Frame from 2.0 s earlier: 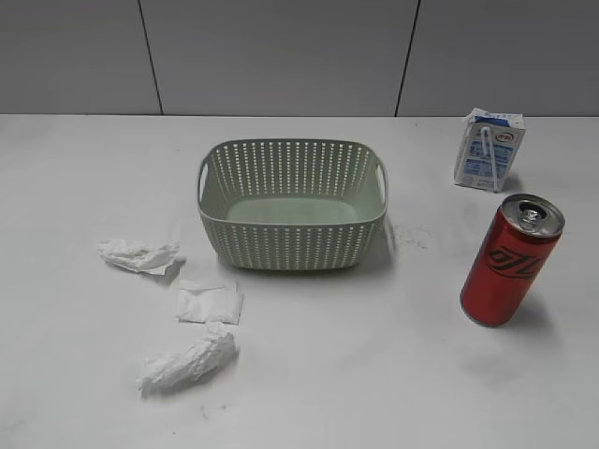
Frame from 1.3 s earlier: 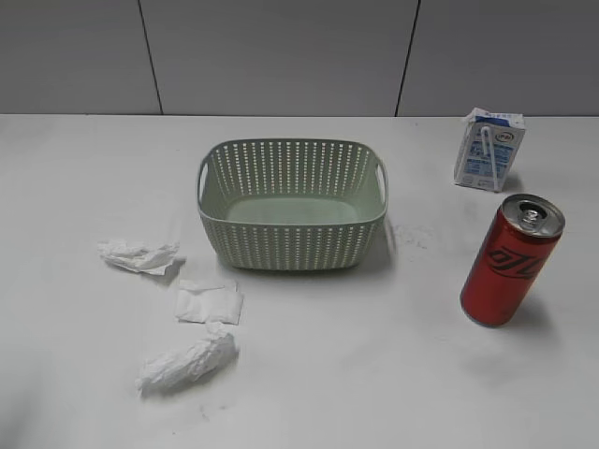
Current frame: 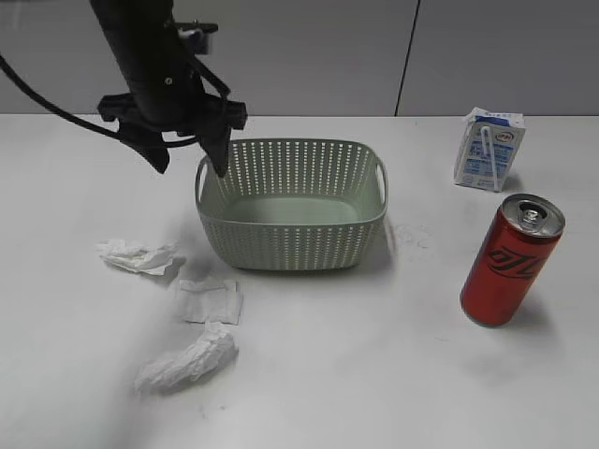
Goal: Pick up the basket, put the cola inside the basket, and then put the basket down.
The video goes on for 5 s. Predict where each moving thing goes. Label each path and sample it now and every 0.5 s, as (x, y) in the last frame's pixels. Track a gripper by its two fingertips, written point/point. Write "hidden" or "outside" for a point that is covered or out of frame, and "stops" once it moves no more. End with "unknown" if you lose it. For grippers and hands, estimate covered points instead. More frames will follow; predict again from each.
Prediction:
green perforated basket: (292, 205) (292, 205) (292, 205) (294, 201) (286, 174) (291, 207) stops
red cola can: (511, 260) (511, 260) (511, 260) (511, 260) (511, 260) (511, 260) (511, 260) (511, 260) (511, 260) (512, 257) (517, 245)
robot's left gripper: (171, 166)/(222, 172) (190, 200)/(236, 204) (208, 198)/(225, 199) (217, 212)/(223, 212) (195, 171)/(195, 171) (201, 213)/(201, 213) (200, 209)/(200, 209) stops
robot's right gripper: outside outside outside outside outside outside (577, 213)/outside (514, 202)/(591, 192) (500, 209)/(572, 207) (483, 244)/(549, 241) (490, 246)/(540, 244)

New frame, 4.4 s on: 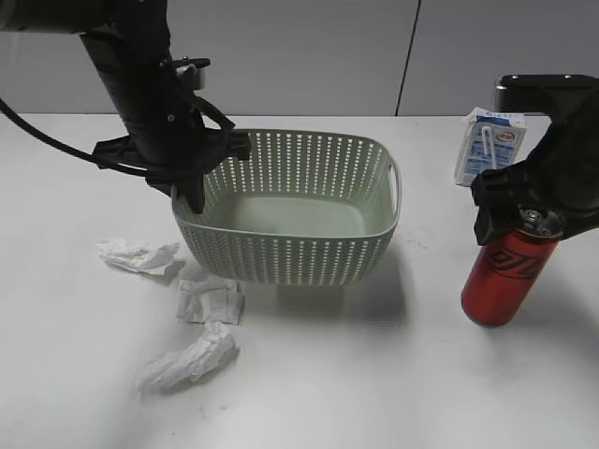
red cola can: (511, 260) (516, 247) (507, 168) (409, 60) (347, 138) (317, 175) (320, 171) (313, 174) (303, 179) stops
robot's left gripper: (200, 207)/(200, 207) (199, 207)/(199, 207) (200, 207)/(200, 207) (205, 201)/(205, 201) (205, 201)/(205, 201) (202, 201)/(202, 201) (205, 203)/(205, 203) (204, 199)/(204, 199) (206, 209)/(206, 209) (178, 198)/(224, 196) (22, 122)/(81, 122)
robot's right gripper: (485, 238)/(553, 235) (488, 247)/(538, 246) (504, 140)/(558, 137) (363, 32)/(416, 25) (299, 157)/(341, 142) (279, 123)/(334, 104) (437, 6)/(495, 5) (591, 81)/outside outside outside outside

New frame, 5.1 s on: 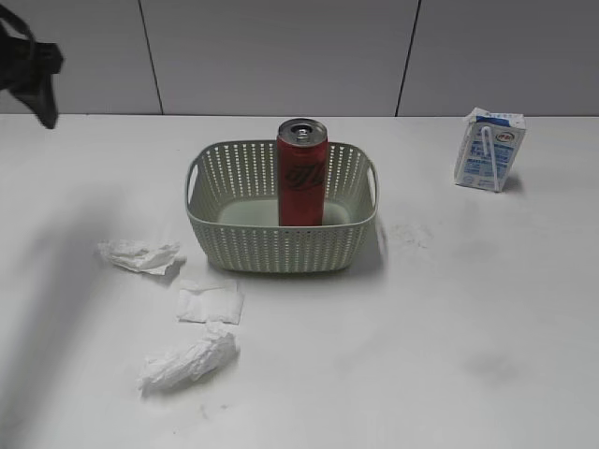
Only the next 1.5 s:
robot's left gripper: outside/(42, 124) outside outside outside

